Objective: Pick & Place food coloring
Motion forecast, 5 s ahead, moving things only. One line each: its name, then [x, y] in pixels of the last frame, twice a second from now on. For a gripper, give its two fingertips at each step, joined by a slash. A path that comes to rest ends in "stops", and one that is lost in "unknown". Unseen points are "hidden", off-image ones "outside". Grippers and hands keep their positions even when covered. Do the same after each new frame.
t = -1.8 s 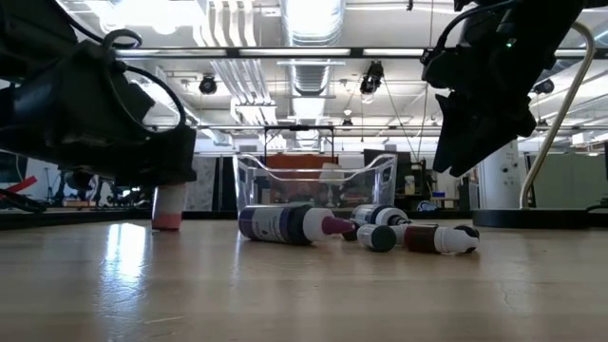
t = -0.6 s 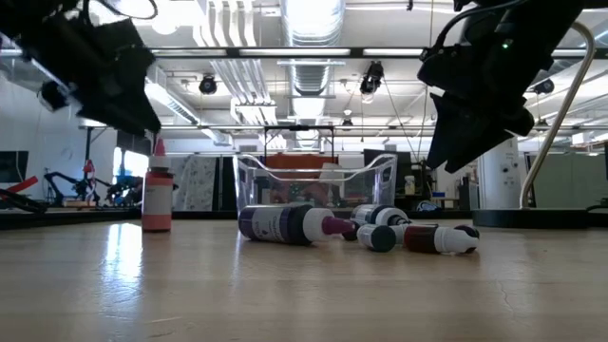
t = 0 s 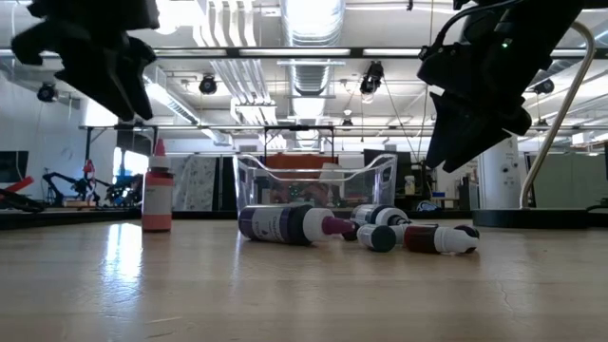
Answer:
pink food coloring bottle: [158, 190] [158, 190] [158, 190] [159, 190] [161, 191] [196, 182] [242, 170] [262, 176] [258, 187] [256, 189] [254, 191]
robot's left gripper: [150, 116]/[137, 120] [152, 147]/[138, 151] [169, 154]/[157, 155] [170, 170]/[159, 172] [173, 167]/[166, 168] [214, 91]/[211, 89] [263, 121]/[263, 121] [255, 163]/[255, 165] [257, 163]/[257, 164] [250, 156]/[251, 158] [245, 64]/[247, 53]
robot's right gripper: [429, 166]/[445, 170] [429, 165]/[445, 170] [428, 165]/[444, 169] [428, 165]/[444, 169] [428, 165]/[444, 168] [419, 139]/[437, 147] [413, 116]/[432, 125] [413, 122]/[433, 131] [414, 123]/[434, 133] [415, 124]/[435, 134] [393, 141]/[405, 154]

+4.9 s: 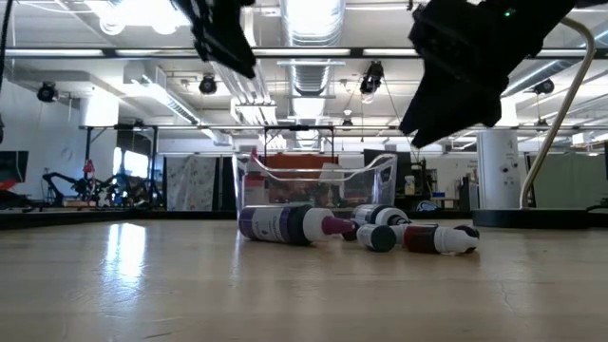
purple food coloring bottle: [291, 224] [290, 224] [288, 224] [288, 224] [289, 218] [287, 188] [497, 125] hidden hidden hidden hidden
robot's left gripper: [251, 72]/[254, 64] [181, 69]/[177, 61] [154, 99]/[153, 91] [152, 98]/[149, 91] [152, 98]/[149, 91] [153, 97]/[152, 90] [157, 94]/[157, 88] stops
robot's right gripper: [401, 134]/[412, 146] [322, 175]/[344, 188] [303, 225]/[332, 226] [294, 220]/[324, 222] [307, 233]/[326, 233] [296, 209]/[311, 213] [543, 59]/[555, 75] outside outside outside outside

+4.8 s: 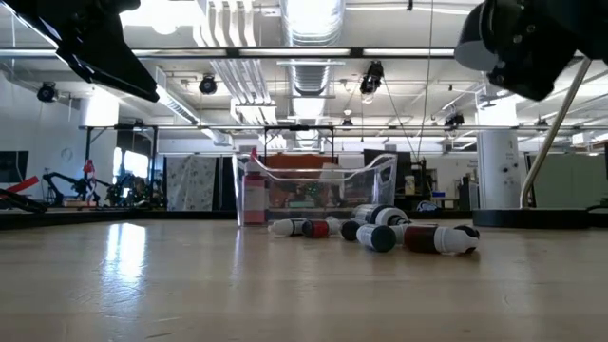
purple food coloring bottle: hidden hidden hidden hidden hidden [369, 94] [364, 123] [357, 170] [362, 183] [371, 188] [371, 188]
robot's left gripper: [158, 93]/[158, 87] [158, 93]/[158, 87] [157, 94]/[158, 88] [157, 94]/[158, 88] [157, 94]/[157, 88] [157, 94]/[158, 87] [147, 114]/[149, 106] [139, 122]/[142, 112] stops
robot's right gripper: outside outside outside outside outside [400, 51]/[417, 55] [345, 111]/[358, 112] [349, 156]/[359, 155] [365, 172]/[375, 170] [358, 162]/[376, 158] [360, 107]/[385, 112]

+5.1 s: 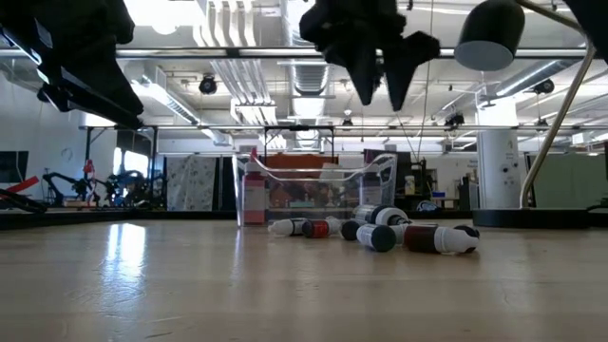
black food coloring bottle: [382, 218] [382, 218] [383, 219] [386, 218] [395, 201] [448, 133] hidden hidden hidden hidden hidden
robot's right gripper: [370, 105]/[397, 111] [384, 183]/[425, 184] [374, 212]/[414, 212] [375, 232]/[414, 233] [389, 231]/[408, 231] [535, 73]/[552, 79] outside outside outside outside outside

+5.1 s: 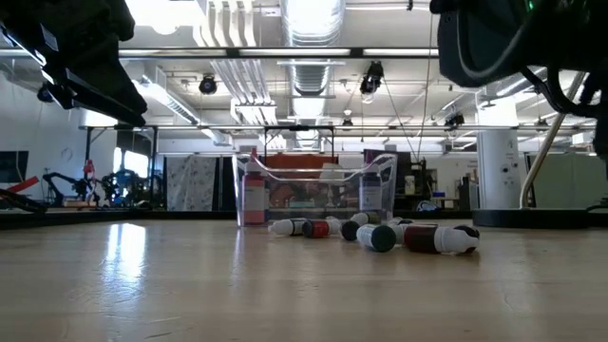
black food coloring bottle: hidden hidden hidden hidden hidden hidden hidden [500, 87] [347, 101] [328, 144] [336, 170]
robot's right gripper: outside outside outside outside outside outside outside [482, 36]/[498, 40] [338, 70]/[350, 73] [328, 125]/[337, 125] [337, 156]/[346, 155]

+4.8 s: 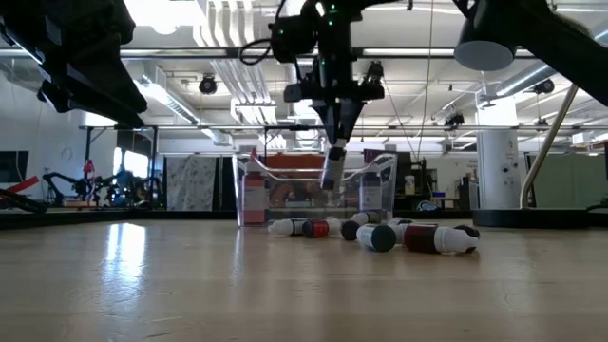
black food coloring bottle: [334, 162] [337, 182] [346, 194] [346, 208] [346, 208] [344, 209] [342, 210] [342, 210] [338, 209] [326, 172] [357, 92]
robot's left gripper: [142, 120]/[148, 108] [141, 120]/[148, 108] [141, 120]/[148, 108] [141, 120]/[148, 108] [141, 120]/[148, 108] [141, 120]/[148, 108] [140, 123]/[147, 112] [131, 143]/[139, 132] stops
robot's right gripper: [335, 143]/[344, 142] [339, 161]/[347, 160] [337, 163]/[350, 161] [340, 166]/[352, 164] [338, 172]/[350, 170] [335, 195]/[345, 193] [338, 197]/[339, 194] [341, 211]/[334, 207] [332, 215]/[326, 212] [311, 175]/[310, 173] [323, 82]/[332, 89]

